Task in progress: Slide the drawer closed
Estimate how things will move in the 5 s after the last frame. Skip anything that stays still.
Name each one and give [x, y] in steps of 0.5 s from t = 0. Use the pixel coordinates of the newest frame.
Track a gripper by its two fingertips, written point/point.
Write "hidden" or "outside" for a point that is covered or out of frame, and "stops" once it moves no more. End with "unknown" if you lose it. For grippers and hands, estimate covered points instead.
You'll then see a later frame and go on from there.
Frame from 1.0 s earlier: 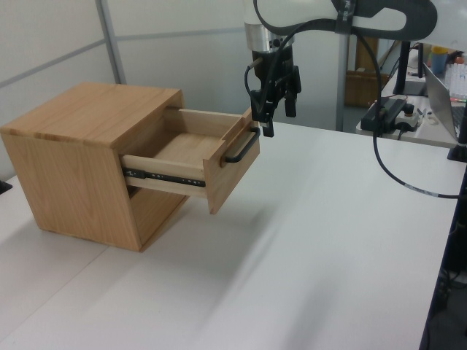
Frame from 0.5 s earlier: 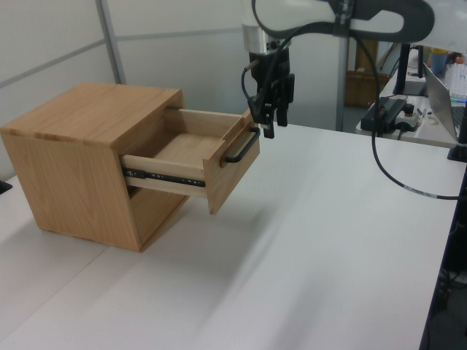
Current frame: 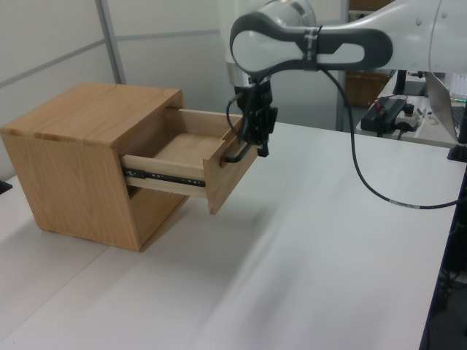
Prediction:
wooden drawer with black handle: [194, 155] [185, 152] [150, 146] [132, 142] [124, 140] stops
gripper: [265, 154]/[264, 156] [238, 154]/[237, 154] [195, 146]/[195, 146] [156, 127]/[155, 127] [145, 128]/[145, 128] [142, 130]/[142, 131] [157, 127]/[156, 128] [224, 116]/[223, 117] [281, 114]/[270, 124] [291, 106]/[272, 122] [286, 114]/[278, 121]

